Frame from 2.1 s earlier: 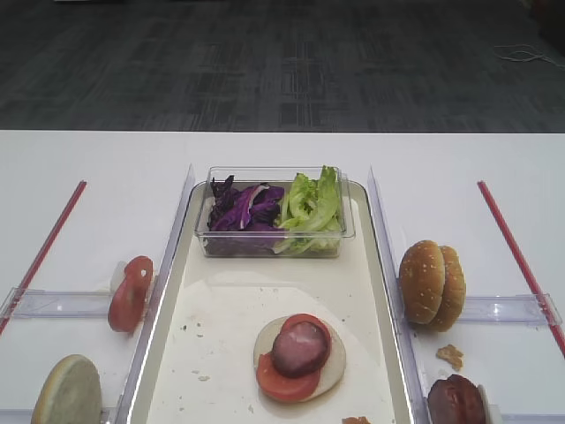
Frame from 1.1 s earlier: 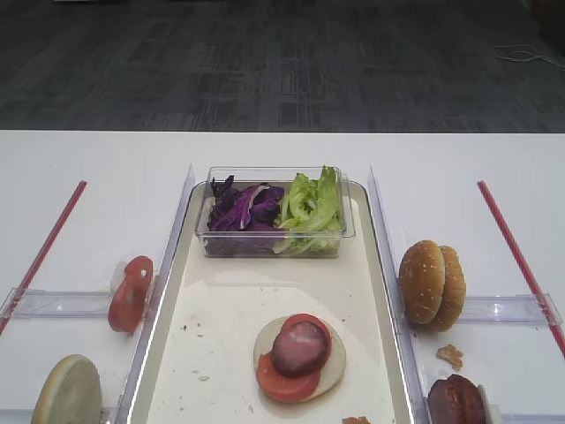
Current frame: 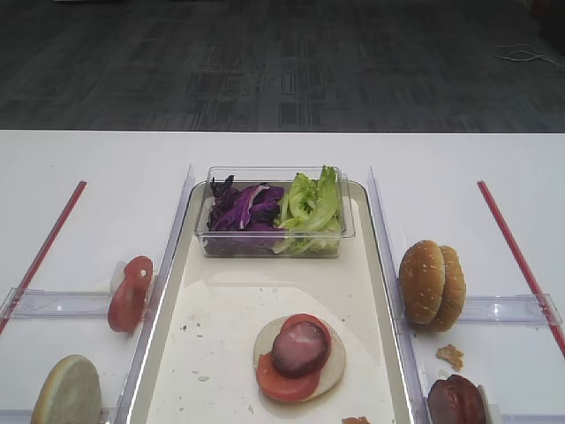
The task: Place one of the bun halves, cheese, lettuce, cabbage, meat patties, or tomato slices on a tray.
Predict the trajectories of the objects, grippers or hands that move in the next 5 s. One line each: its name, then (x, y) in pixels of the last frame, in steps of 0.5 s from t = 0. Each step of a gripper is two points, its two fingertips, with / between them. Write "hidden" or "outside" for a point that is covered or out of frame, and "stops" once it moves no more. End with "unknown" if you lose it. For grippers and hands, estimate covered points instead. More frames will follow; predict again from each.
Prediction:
black robot gripper: outside outside (41, 125)/(91, 124) (74, 139)/(118, 139) (88, 152)/(130, 152) (151, 153)/(192, 154) (204, 167)/(243, 169) (222, 185)/(256, 188) (225, 199)/(250, 200) (228, 213)/(244, 213) (230, 219)/(240, 219)

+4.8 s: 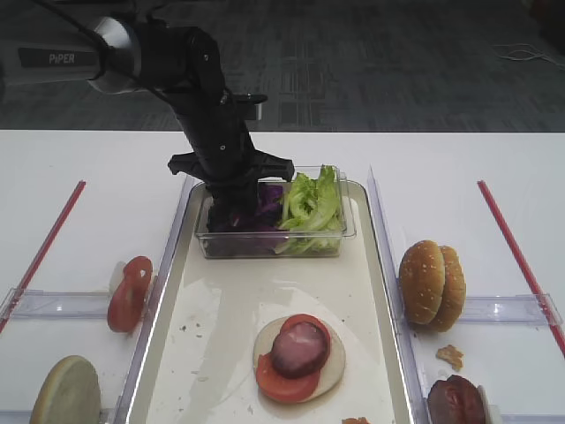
purple cabbage strip: (238, 210) (236, 206) (233, 203) (231, 199) (237, 196) (263, 187) (276, 211) (277, 271) (277, 331) (286, 345) (293, 342)
black robot gripper: (230, 221)/(240, 221) (230, 216)/(239, 216) (230, 212)/(238, 212) (230, 208)/(237, 208) (237, 205)/(244, 206) (265, 196)/(272, 197) (279, 220)/(287, 222) (280, 280)/(288, 283) (281, 340)/(288, 344) (291, 352)/(300, 356) (300, 347)/(308, 351)

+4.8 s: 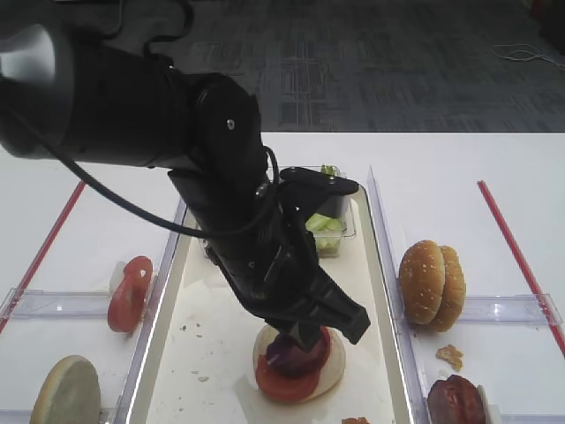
purple cabbage strip: (292, 341) (293, 343) (295, 344) (295, 345) (297, 346) (299, 347) (300, 348) (302, 345) (304, 342) stops
black robot gripper: (299, 346)/(308, 350) (300, 348)/(309, 351) (301, 349)/(310, 353) (301, 350)/(309, 354) (301, 353)/(310, 357) (299, 358)/(311, 363) (294, 363)/(310, 368) (271, 333)/(310, 352) (261, 278)/(315, 307) (266, 248)/(322, 273) (233, 215)/(290, 232)

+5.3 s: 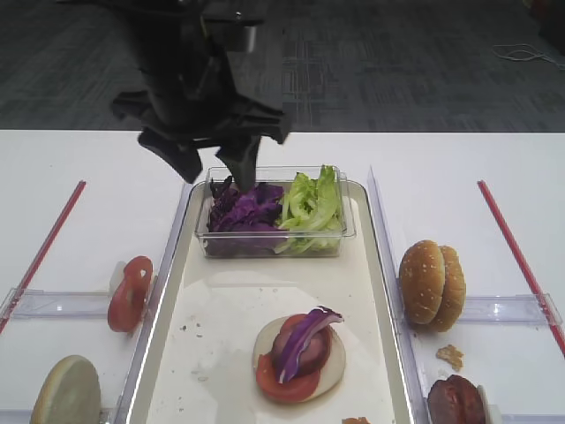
black robot gripper: (191, 182)/(246, 192) (57, 126)/(112, 130) (16, 121)/(72, 123) (0, 125)/(51, 135) (0, 155)/(4, 164) outside outside outside outside outside outside

